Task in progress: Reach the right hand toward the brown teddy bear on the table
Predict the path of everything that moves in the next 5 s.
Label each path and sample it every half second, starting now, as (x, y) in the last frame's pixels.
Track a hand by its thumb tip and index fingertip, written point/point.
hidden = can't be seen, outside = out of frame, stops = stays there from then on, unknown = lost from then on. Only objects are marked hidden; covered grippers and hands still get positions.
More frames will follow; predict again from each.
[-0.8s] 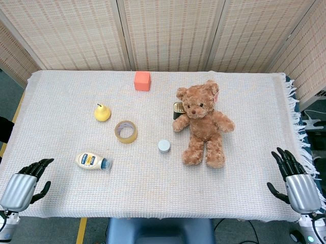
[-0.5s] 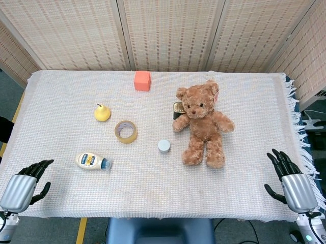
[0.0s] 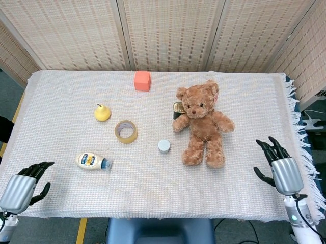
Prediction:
right robot hand: (255, 168)/(256, 140) (241, 147)/(240, 126) (232, 136)/(229, 119) (228, 133)/(226, 118) (229, 130)/(227, 116) (229, 131)/(227, 118) (230, 130)/(228, 116) (230, 128)/(230, 115) (230, 129)/(230, 116) (229, 130)/(229, 117) (227, 131)/(226, 115)

